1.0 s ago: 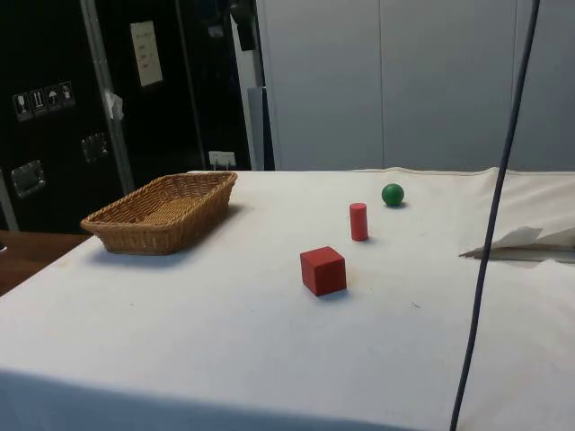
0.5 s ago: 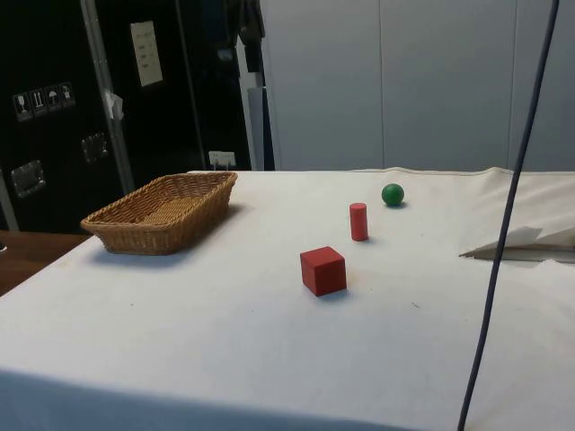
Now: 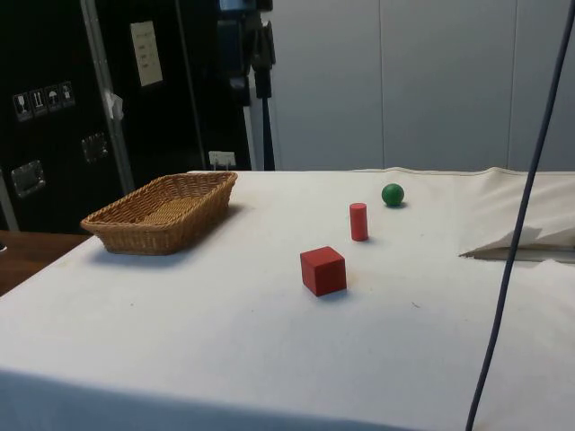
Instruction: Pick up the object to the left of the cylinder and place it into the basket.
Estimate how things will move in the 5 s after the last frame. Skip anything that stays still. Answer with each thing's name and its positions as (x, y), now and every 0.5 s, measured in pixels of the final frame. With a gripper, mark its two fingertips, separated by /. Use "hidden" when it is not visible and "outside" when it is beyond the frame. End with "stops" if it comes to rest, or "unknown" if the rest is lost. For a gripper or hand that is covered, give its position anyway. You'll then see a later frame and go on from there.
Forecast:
red cube: (323, 270) (323, 270) (323, 270) (323, 270) (323, 270) (323, 270) (324, 269) (315, 259) (293, 239) (270, 219) (242, 208)
black robot gripper: (242, 104)/(264, 96) (254, 145)/(275, 132) (274, 179)/(290, 162) (294, 214)/(306, 192) (311, 242)/(316, 215) (322, 265)/(322, 236) (327, 276)/(324, 251) (317, 267)/(315, 249) (294, 247)/(293, 230) (270, 226)/(271, 210) (241, 214)/(245, 199)

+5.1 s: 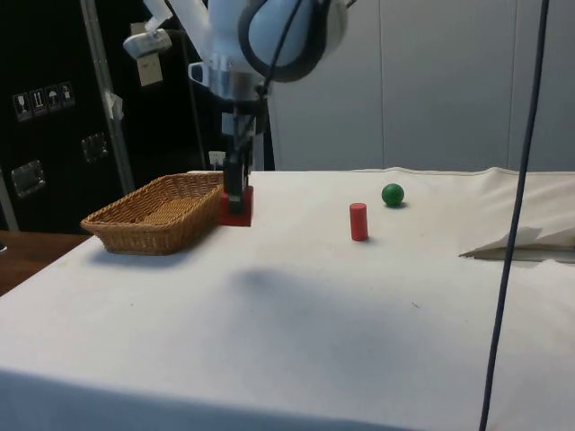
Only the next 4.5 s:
red cube: (235, 206) (214, 175) (190, 163) (176, 165) (169, 175) (169, 185) (169, 195) (169, 203) stops
black robot gripper: (234, 212)/(239, 198) (211, 181)/(218, 169) (187, 167)/(196, 157) (172, 171)/(182, 160) (164, 181)/(175, 170) (164, 192)/(175, 180) (164, 202)/(174, 190) (162, 208)/(177, 191) (159, 203)/(177, 185) (155, 185)/(174, 167)

